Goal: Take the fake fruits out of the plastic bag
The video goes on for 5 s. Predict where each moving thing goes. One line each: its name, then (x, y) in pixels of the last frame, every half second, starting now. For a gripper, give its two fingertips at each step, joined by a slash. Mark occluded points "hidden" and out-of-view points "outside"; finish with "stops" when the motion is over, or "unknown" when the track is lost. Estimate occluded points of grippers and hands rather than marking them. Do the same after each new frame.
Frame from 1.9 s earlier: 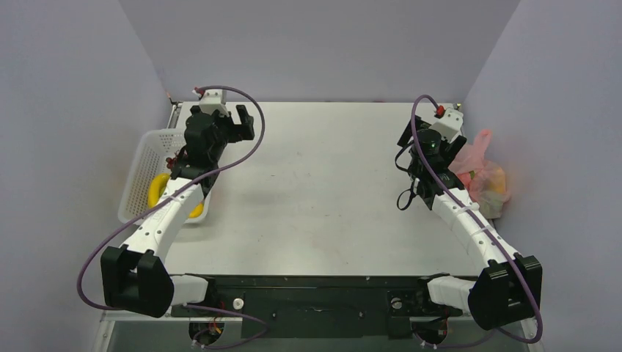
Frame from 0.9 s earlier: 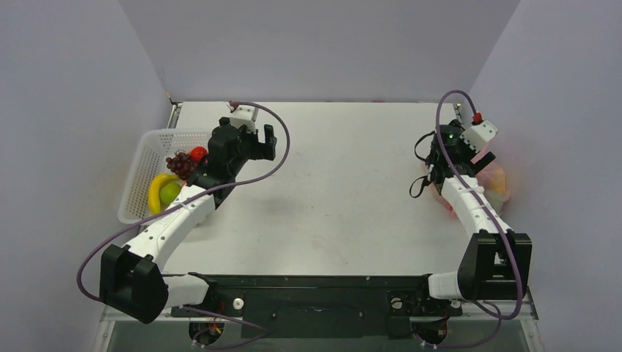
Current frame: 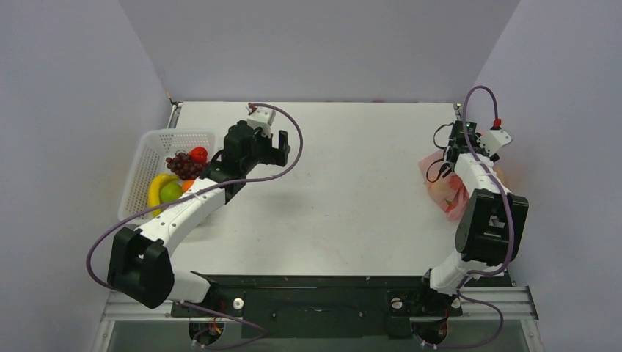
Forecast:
pink plastic bag: (463, 183) (457, 184) (450, 184) (442, 187) (433, 203) (415, 230) (402, 243) stops
robot's left gripper: (263, 140)/(289, 148) (314, 166)/(335, 179) (395, 162)/(412, 179) (398, 165)/(416, 181) (400, 191)/(416, 208) (399, 224)/(416, 248) (373, 240)/(394, 266) (380, 219)/(401, 237) (377, 226)/(391, 237) (383, 237)/(384, 238) (364, 238)/(366, 239)
robot's right gripper: (471, 161)/(478, 171) (454, 167)/(455, 168) (448, 166)/(449, 167) (430, 170)/(432, 171) (431, 191)/(432, 192) (402, 224)/(404, 225) (385, 234)/(391, 236) (414, 221)/(430, 229) (401, 237)/(416, 244) (399, 240)/(402, 241) (437, 215)/(439, 216)

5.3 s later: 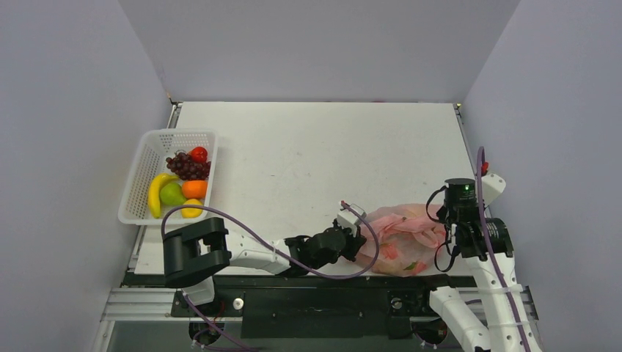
pink plastic bag: (401, 240) (405, 242) (404, 243) (402, 243) (402, 242) (403, 238) (408, 226) (408, 231) (408, 234) stops
robot's left gripper: (365, 238)/(366, 238) (365, 237)/(366, 238) (368, 236)/(369, 237) (372, 235)/(376, 239) (386, 207)/(401, 218) (396, 216)/(397, 217) (370, 209)/(371, 209) (368, 213)/(379, 221) (392, 188)/(409, 211) (404, 214)/(415, 240) (404, 214)/(415, 245)
robot's right gripper: (452, 210)/(453, 211) (454, 199)/(464, 205) (425, 222)/(450, 231) (422, 228)/(426, 231) (424, 222)/(425, 223) (424, 221)/(426, 222) (472, 199)/(473, 200) (461, 197)/(480, 206) (438, 193)/(465, 201) (434, 184)/(458, 190) (433, 180)/(455, 186)

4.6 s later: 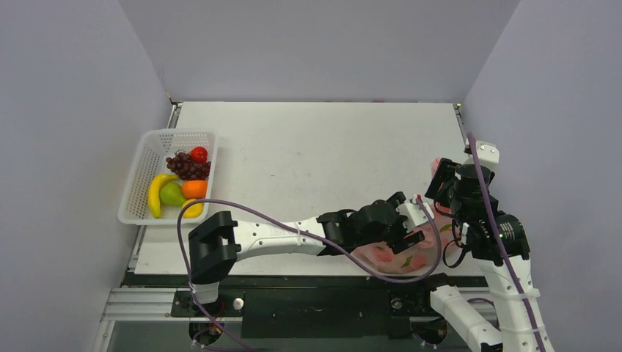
pink plastic bag: (405, 238) (406, 236) (406, 235) (405, 232) (406, 214) (407, 201) (409, 216) (402, 214) stops
robot's left gripper: (405, 213)/(416, 235) (408, 222)/(414, 256) (409, 231)/(410, 265) (407, 218)/(408, 221) (351, 159)/(352, 159) (367, 134)/(368, 134) (380, 135)/(381, 136) (350, 130)/(364, 135) (340, 164)/(356, 171) (359, 189)/(380, 195) (377, 169)/(378, 169)
robot's right gripper: (435, 182)/(458, 188) (432, 180)/(454, 186) (431, 180)/(453, 186) (440, 185)/(442, 185) (481, 173)/(482, 175) (503, 165)/(505, 167) (427, 212)/(431, 212) (391, 234)/(398, 230) (409, 208)/(432, 202) (389, 213)/(410, 203) (413, 200)/(415, 200)

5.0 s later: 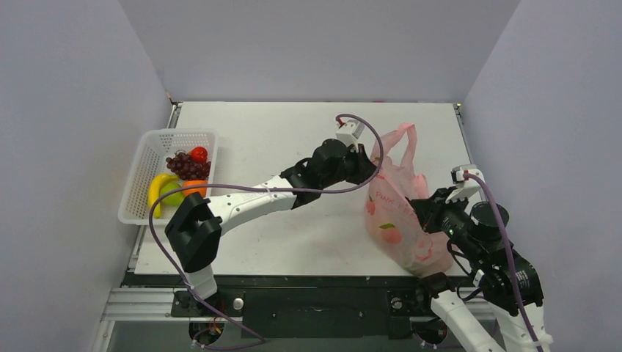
pink plastic bag: (404, 211) (405, 210) (397, 209) (390, 209) (390, 208) (385, 217) (380, 221) (379, 221) (379, 220) (379, 220) (384, 211)
robot's left gripper: (377, 169)/(378, 170) (389, 139)/(390, 139) (351, 155)/(361, 157) (333, 141)/(351, 147) (351, 175)/(369, 179) (356, 182)/(375, 186) (366, 188)/(367, 188) (360, 189)/(361, 189) (360, 190)/(361, 190) (360, 191)/(361, 191) (354, 189)/(356, 190)
robot's right gripper: (412, 200)/(414, 200) (471, 194)/(473, 194) (400, 218)/(413, 212) (443, 197)/(472, 197) (408, 180)/(435, 175) (374, 222)/(376, 221) (379, 220)/(387, 217) (402, 180)/(429, 187) (371, 199)/(398, 201) (376, 201)/(400, 206) (402, 202)/(404, 202)

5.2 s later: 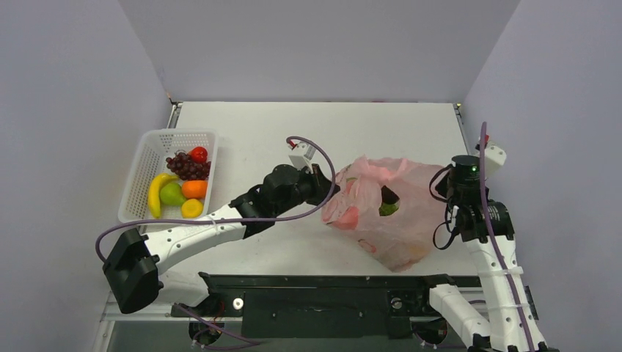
green fake fruit: (388, 208) (390, 205) hidden hidden (379, 198) (379, 198) (379, 198) (379, 198) hidden hidden (378, 199)
robot's left gripper: (338, 187)/(340, 187) (334, 191)/(336, 191) (348, 191)/(349, 191) (357, 192)/(358, 192) (340, 162)/(341, 162) (343, 166)/(345, 165) (335, 165)/(339, 165) (322, 168)/(334, 170) (336, 215)/(351, 224) (349, 227)/(352, 230) (376, 250)/(377, 252)
robot's right gripper: (447, 179)/(449, 180) (440, 177)/(457, 183) (401, 197)/(427, 198) (368, 188)/(382, 184) (370, 237)/(371, 236) (355, 264)/(356, 263) (357, 246)/(376, 236) (380, 204)/(413, 205) (372, 197)/(405, 198) (381, 194)/(414, 196) (378, 201)/(410, 202)

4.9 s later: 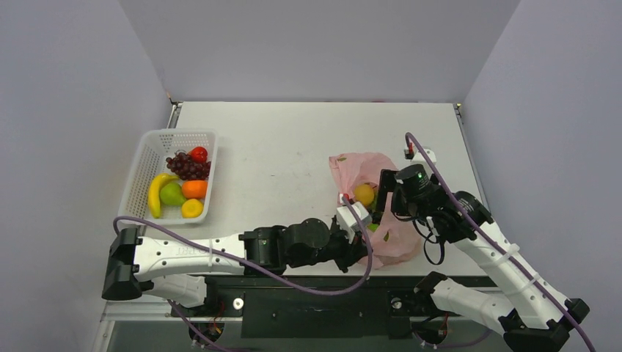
pink plastic bag: (375, 209) (374, 216) (369, 218) (368, 218) (366, 216) (365, 218) (365, 221) (365, 221) (366, 221) (367, 221) (368, 227)
green fake fruit: (378, 199) hidden (377, 207) (376, 208) (378, 209) (380, 212) (378, 217) (377, 217) (380, 213) (382, 216) hidden
robot's left gripper: (372, 248)/(373, 250) (381, 259)/(383, 261) (351, 223)/(366, 241) (364, 215)/(376, 226) (362, 223)/(373, 230) (367, 227)/(380, 235) (369, 236)/(378, 240) (372, 229)/(373, 230) (373, 219)/(374, 220) (374, 247)/(384, 255) (377, 256)/(388, 266)
robot's right gripper: (379, 199)/(411, 201) (389, 221)/(392, 221) (385, 220)/(387, 220) (384, 217)/(386, 217) (390, 215)/(391, 215) (390, 217)/(391, 217) (390, 218)/(391, 218) (389, 218)/(390, 218) (391, 217)/(392, 217) (392, 216)/(394, 216) (396, 216)/(397, 216)

